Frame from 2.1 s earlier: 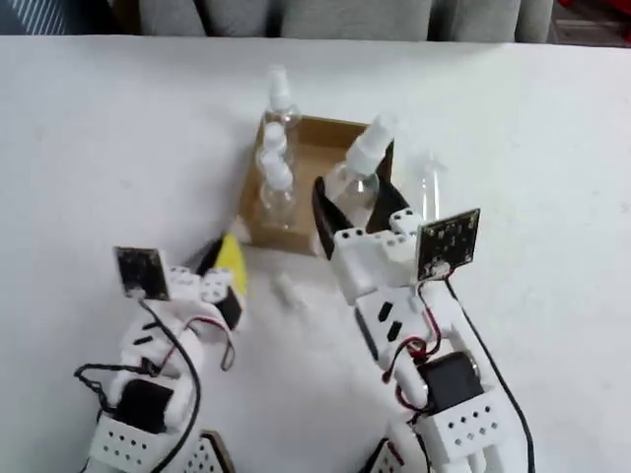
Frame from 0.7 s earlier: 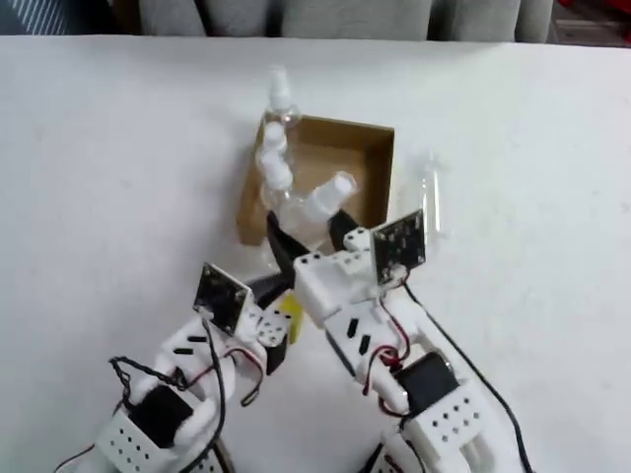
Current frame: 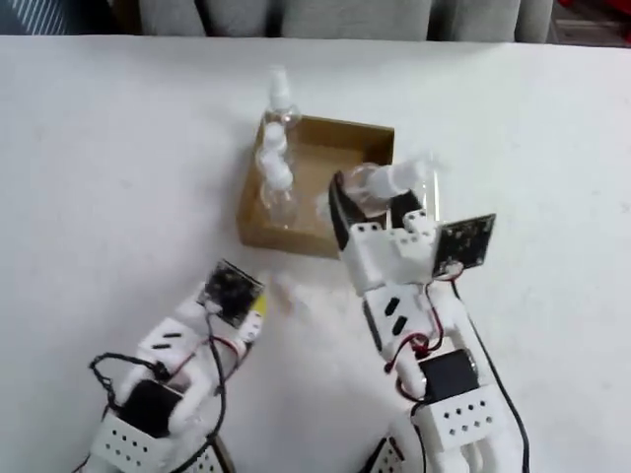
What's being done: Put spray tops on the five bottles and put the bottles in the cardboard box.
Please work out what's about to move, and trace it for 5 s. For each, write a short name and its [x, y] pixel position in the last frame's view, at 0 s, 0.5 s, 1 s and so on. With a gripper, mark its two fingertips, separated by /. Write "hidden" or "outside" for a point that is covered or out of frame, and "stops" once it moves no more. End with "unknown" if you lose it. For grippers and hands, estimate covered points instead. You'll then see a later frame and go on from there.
clear bottle with white spray top: [368, 191] [380, 165] [377, 143] [377, 131] [376, 128] [374, 126] [373, 126] [376, 128] stops
left gripper: [258, 288]/[263, 292] [232, 274]/[237, 277] stops
right gripper: [338, 172]/[396, 180] [352, 151]/[407, 160] [355, 130]/[406, 138] [357, 120]/[404, 126] [355, 119]/[402, 123] [353, 118]/[399, 121] [352, 118]/[398, 120] [356, 121]/[400, 122] [354, 124]/[415, 121] [355, 127]/[426, 124] [357, 126]/[429, 125]

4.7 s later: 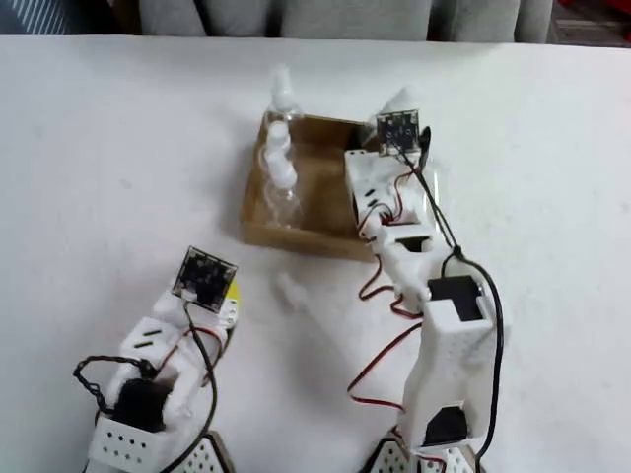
clear bottle with white spray top: [379, 130] [381, 128] [381, 128] [378, 129] [375, 130] [373, 130] [372, 129] [375, 127] [384, 130] [400, 139] [414, 165]
left gripper: [229, 273]/[235, 275] [229, 273]/[235, 275] [229, 273]/[235, 275] [229, 273]/[235, 275] [229, 273]/[235, 275] [229, 273]/[235, 275] [229, 273]/[235, 275] [229, 273]/[235, 275] [229, 273]/[235, 275] [223, 253]/[229, 254] [270, 251]/[275, 253]
right gripper: [355, 128]/[427, 126] [358, 125]/[430, 124] [359, 126]/[426, 123] [359, 128]/[418, 124] [359, 130]/[410, 124] [357, 132]/[403, 124] [354, 134]/[397, 123] [356, 130]/[397, 120] [362, 131]/[406, 120] [371, 139]/[419, 127] [380, 165]/[434, 151]

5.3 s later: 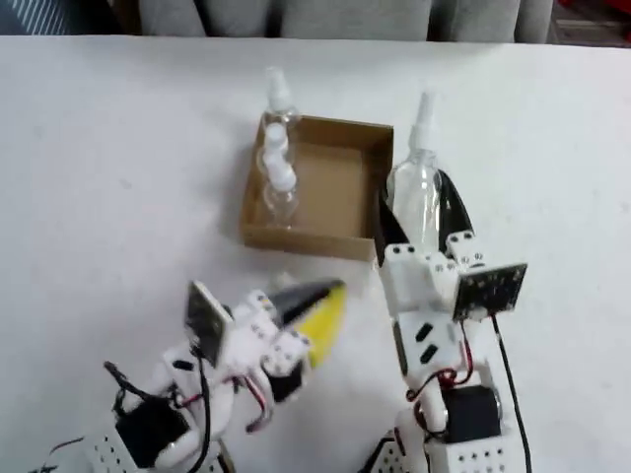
clear bottle with white spray top: [416, 184] [378, 219] [348, 250] [359, 267] [364, 254] [367, 222] [374, 192] [380, 162] [380, 137] [377, 126] [376, 126]
left gripper: [341, 282]/[345, 286] [353, 303]/[357, 308] [362, 319]/[366, 325] [359, 311]/[363, 317] [348, 315]/[351, 321] [302, 306]/[305, 310] [234, 281]/[239, 283] [180, 261]/[186, 261] stops
right gripper: [381, 187]/[439, 169] [345, 224]/[404, 207] [318, 257]/[376, 239] [328, 270]/[381, 248] [334, 254]/[382, 230] [336, 220]/[384, 201] [339, 188]/[387, 175] [344, 157]/[392, 150] [354, 137]/[398, 132] [354, 127]/[398, 122] [353, 126]/[398, 122]

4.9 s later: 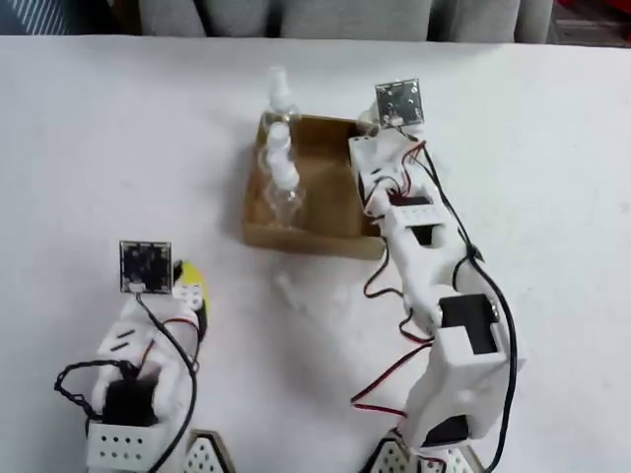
right gripper: [354, 126]/[398, 122] [352, 126]/[396, 122] [350, 127]/[394, 119] [350, 129]/[403, 116] [351, 132]/[415, 116] [351, 135]/[414, 120] [350, 138]/[411, 122] [350, 139]/[427, 122] [351, 139]/[434, 124] [353, 139]/[440, 126] [358, 146]/[451, 132]

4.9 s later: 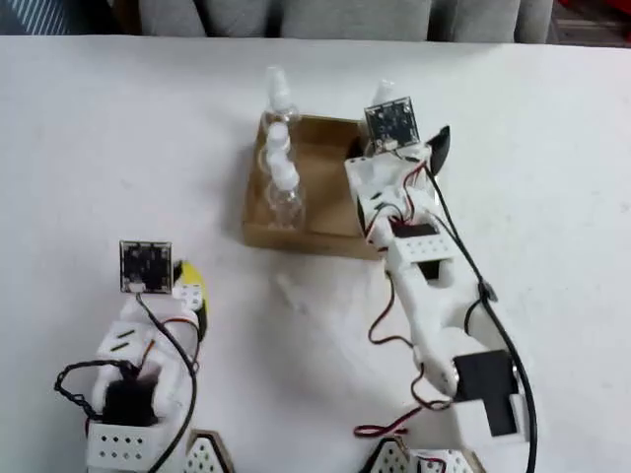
clear bottle without top: [429, 202] hidden [429, 202] [429, 202] [429, 202] [429, 202] [429, 204] [444, 213] [477, 255] [508, 321] [526, 335]
right gripper: [356, 139]/[448, 125] [368, 173]/[463, 162] [421, 214]/[504, 208] [435, 217]/[510, 216] [418, 196]/[480, 197] [408, 194]/[463, 195] [409, 198]/[452, 199] [424, 215]/[464, 217] [458, 260]/[498, 268] [490, 320]/[527, 336] [512, 344]/[548, 352]

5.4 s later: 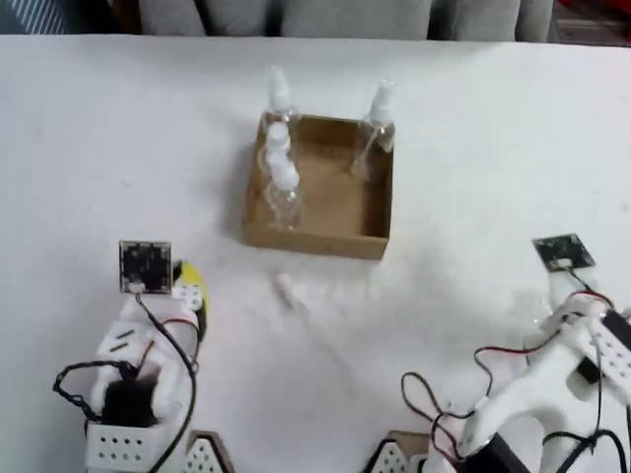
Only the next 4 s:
clear bottle without top: [537, 340] [541, 342] [543, 345] [544, 320] [542, 323] [542, 325] hidden hidden hidden
left gripper: [180, 261]/[186, 261] [180, 261]/[186, 261] [180, 261]/[186, 261] [180, 261]/[186, 261] [180, 261]/[186, 261] [180, 261]/[186, 261] [188, 261]/[194, 261] [208, 259]/[214, 260] [233, 250]/[238, 251]
right gripper: [529, 359]/[564, 359] [532, 363]/[568, 359] [526, 350]/[562, 358] [527, 327]/[562, 333] [520, 332]/[556, 338] [519, 332]/[555, 339] [521, 330]/[557, 341] [535, 336]/[569, 348] [538, 338]/[572, 350]

